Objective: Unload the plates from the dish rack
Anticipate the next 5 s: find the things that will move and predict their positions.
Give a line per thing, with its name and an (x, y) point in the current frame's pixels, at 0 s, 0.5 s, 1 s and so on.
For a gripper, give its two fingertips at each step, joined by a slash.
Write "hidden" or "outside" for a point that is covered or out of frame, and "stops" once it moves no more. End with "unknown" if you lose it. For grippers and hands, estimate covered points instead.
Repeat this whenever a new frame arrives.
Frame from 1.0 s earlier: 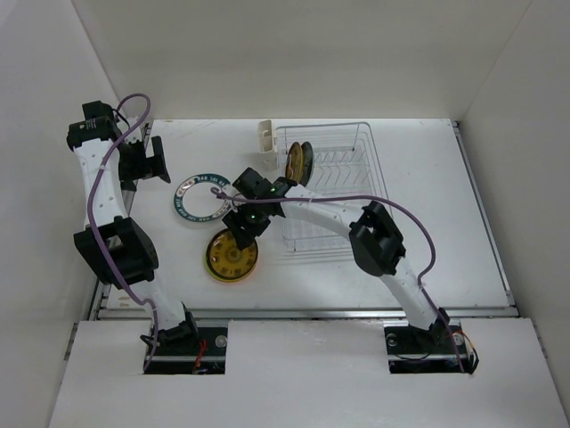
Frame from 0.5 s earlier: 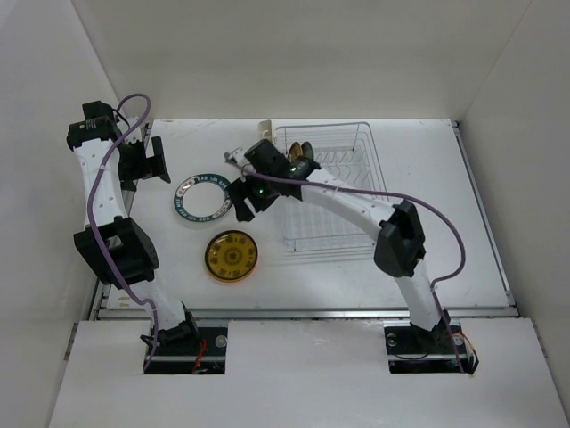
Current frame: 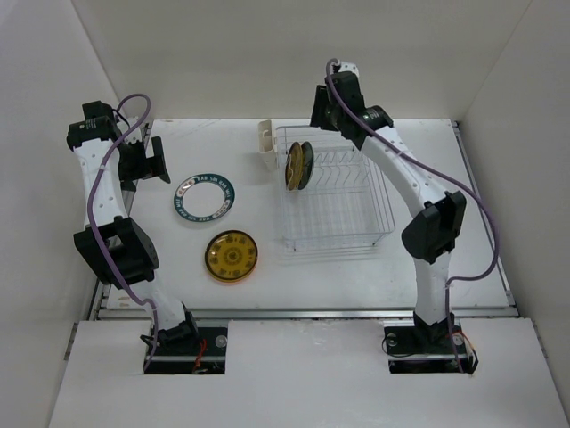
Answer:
blue-green patterned plate: (305, 165) (305, 165) (307, 163) (312, 152) (307, 145) (257, 187) (242, 233) (241, 244) (234, 252) stops
robot's left gripper: (137, 189)/(169, 180) (137, 189)/(169, 180) (133, 184)/(166, 176) (131, 182)/(165, 174) (131, 181)/(164, 174) (128, 180)/(162, 173) (123, 180)/(159, 174) (120, 183)/(157, 177) stops
robot's right gripper: (312, 119)/(325, 120) (312, 149)/(319, 149) (312, 162)/(313, 162) (317, 152)/(319, 152) (331, 127)/(333, 127) (256, 186)/(258, 185) (244, 224)/(245, 223) (243, 235)/(244, 234) (229, 250)/(241, 235) (252, 152)/(280, 142) (292, 152)/(313, 151)

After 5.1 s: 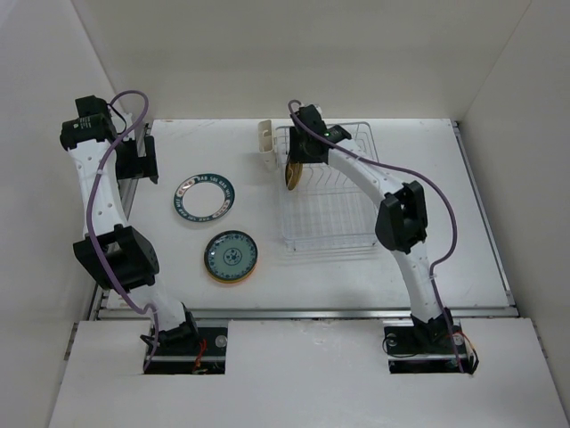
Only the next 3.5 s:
yellow patterned plate: (294, 166) (308, 145) (281, 182) (227, 254) (227, 259) stops
robot's left gripper: (120, 186)/(156, 181) (120, 186)/(157, 180) (121, 185)/(157, 180) (121, 191)/(158, 186) (120, 190)/(157, 185) (103, 187)/(144, 179) (98, 203)/(140, 192) (98, 202)/(140, 191)
robot's right gripper: (296, 159)/(308, 159) (313, 145)/(314, 145) (266, 178)/(268, 177) (227, 238)/(235, 231) (230, 257)/(243, 239) (309, 167)/(345, 164) (446, 185)/(475, 205) (440, 194)/(471, 213)

